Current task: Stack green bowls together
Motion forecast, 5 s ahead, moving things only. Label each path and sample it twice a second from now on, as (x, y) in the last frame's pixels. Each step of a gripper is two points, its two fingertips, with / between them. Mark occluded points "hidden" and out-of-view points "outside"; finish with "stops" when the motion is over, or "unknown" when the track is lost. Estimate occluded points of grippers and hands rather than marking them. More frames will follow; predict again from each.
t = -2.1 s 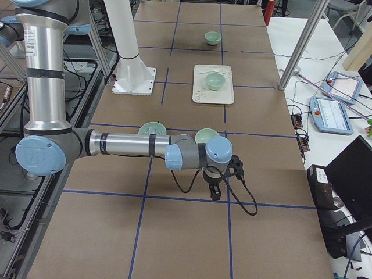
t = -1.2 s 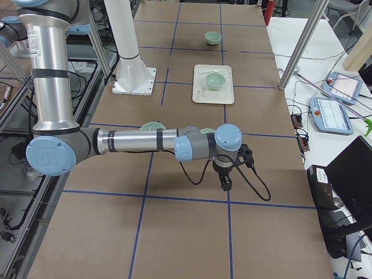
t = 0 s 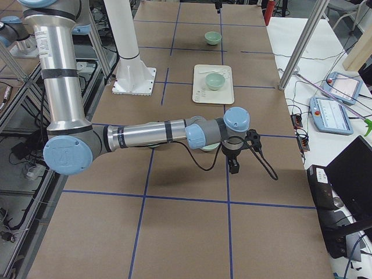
green bowl: (213, 38) (213, 38) (213, 38) (213, 38) (219, 42) (225, 46) (226, 54) (221, 68) (216, 78) stops
robot's left gripper: (222, 7)/(220, 12) (216, 22)/(216, 27) (214, 29)/(214, 33) (214, 32)/(214, 32) (215, 31)/(215, 31) (226, 33)/(226, 34) (225, 52)/(225, 52) (216, 68)/(216, 69) (214, 71)/(215, 71) (214, 71)/(214, 71) (219, 54)/(220, 59)

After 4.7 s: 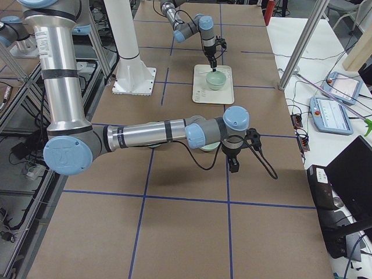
green bowl: (208, 139) (208, 139) (208, 139) (208, 139) (208, 139) (208, 139) (208, 139) (212, 127) (214, 101) (216, 76) (216, 73)
robot's left gripper: (214, 68)/(215, 71) (225, 40)/(225, 46) (232, 4)/(228, 10) outside outside outside outside outside stops
robot's right gripper: (226, 151)/(231, 169) (226, 147)/(231, 165) (227, 144)/(232, 161) (225, 145)/(230, 162) (220, 142)/(224, 157) (214, 136)/(217, 149) (209, 147)/(210, 151) (213, 140)/(213, 141) (222, 105)/(222, 106) (216, 82)/(216, 83) (216, 80)/(216, 80)

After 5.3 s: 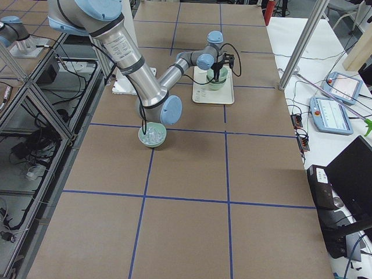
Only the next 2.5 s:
robot's right gripper: (217, 81)/(217, 81) (215, 83)/(215, 84) (219, 78)/(219, 86) (235, 87)/(238, 99) (239, 128)/(247, 143) (214, 169)/(218, 188)

